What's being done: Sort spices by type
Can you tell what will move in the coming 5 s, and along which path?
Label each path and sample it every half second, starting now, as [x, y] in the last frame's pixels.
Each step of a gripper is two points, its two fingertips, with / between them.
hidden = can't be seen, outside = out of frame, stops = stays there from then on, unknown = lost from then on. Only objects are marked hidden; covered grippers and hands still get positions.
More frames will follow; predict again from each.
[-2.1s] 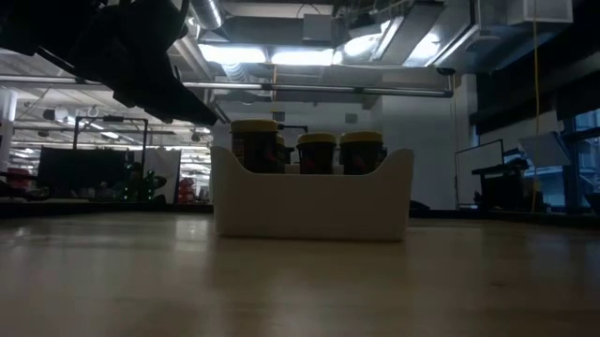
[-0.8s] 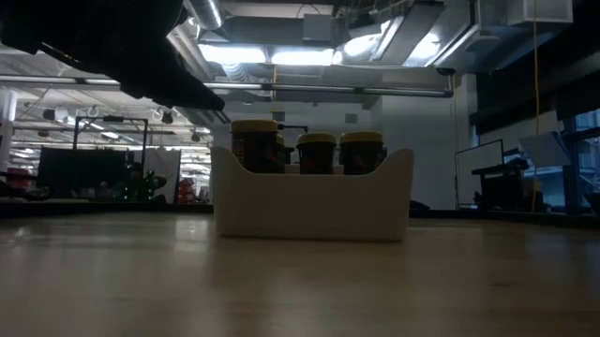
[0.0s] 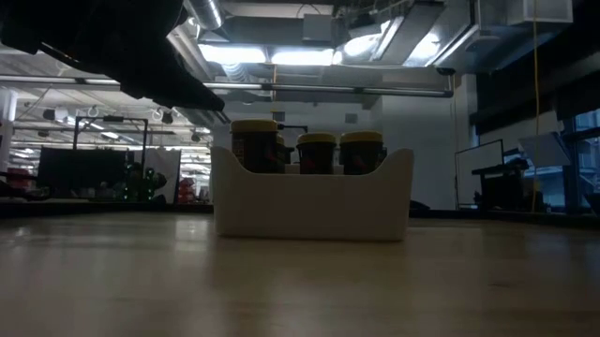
orange-red spice packet: hidden hidden hidden hidden hidden hidden hidden [406, 102] [384, 101] [380, 99] [355, 83]
robot's left gripper: [223, 107]/[223, 107] [223, 107]/[223, 107] [223, 107]/[223, 107] [223, 107]/[223, 107] [223, 107]/[223, 107] [226, 101]/[225, 101] [226, 101]/[225, 101] [232, 89]/[226, 77] [275, 35]/outside [335, 91]/[339, 71] [336, 95]/[338, 73]
robot's right gripper: outside outside outside outside outside outside [514, 122]/[512, 123] [389, 111]/[388, 111] [367, 105]/[366, 106] [367, 103]/[366, 104] [346, 86]/[346, 87]

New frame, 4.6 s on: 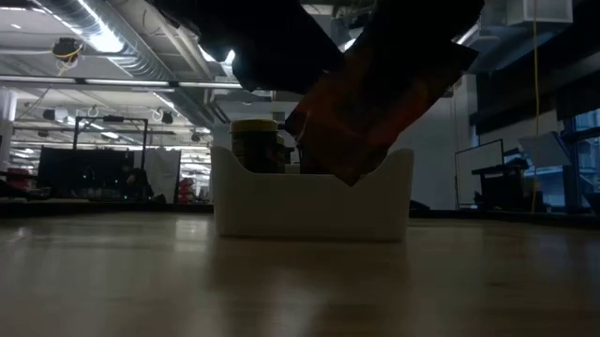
orange-red spice packet: [379, 99] [349, 79] [319, 59] [290, 39] hidden hidden hidden hidden hidden hidden hidden
robot's left gripper: [336, 90]/[340, 69] [335, 95]/[336, 73] [329, 95]/[329, 92] [280, 69]/[278, 67] outside outside outside outside outside outside outside
robot's right gripper: [367, 103]/[366, 104] [341, 84]/[341, 85] [335, 81]/[334, 83] [374, 12]/[363, 34] outside/[410, 4] outside outside outside outside outside outside

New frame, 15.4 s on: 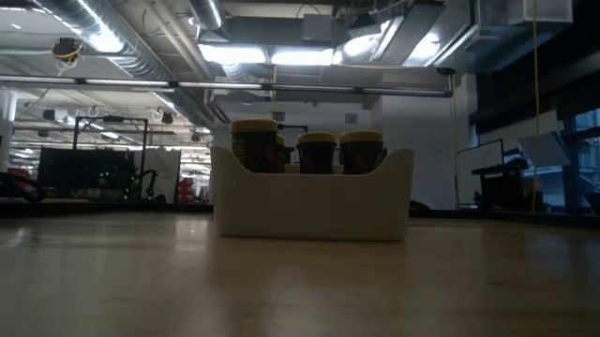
robot's left gripper: outside outside outside [154, 10]/[151, 7] [148, 26]/[148, 26] [148, 27]/[147, 27] [154, 33]/[154, 33] [160, 23]/[160, 23] [171, 36]/[171, 35] [158, 60]/[158, 60] [152, 79]/[151, 79]
robot's right gripper: outside outside outside outside [261, 12]/[261, 14] [322, 59]/[322, 61] [375, 82]/[374, 84] [425, 97]/[425, 99] [440, 94]/[439, 95] [441, 101]/[441, 102] [449, 119]/[449, 120]

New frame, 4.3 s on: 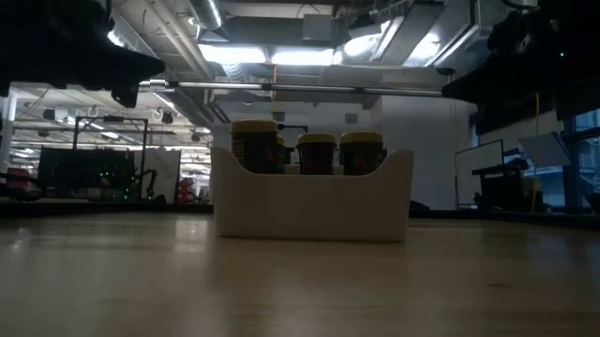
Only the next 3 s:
robot's left gripper: [165, 69]/[165, 69] [153, 78]/[152, 78] [152, 87]/[152, 86] stops
robot's right gripper: [441, 91]/[440, 93] [441, 104]/[441, 106] [462, 108]/[462, 110] [463, 103]/[463, 105] stops

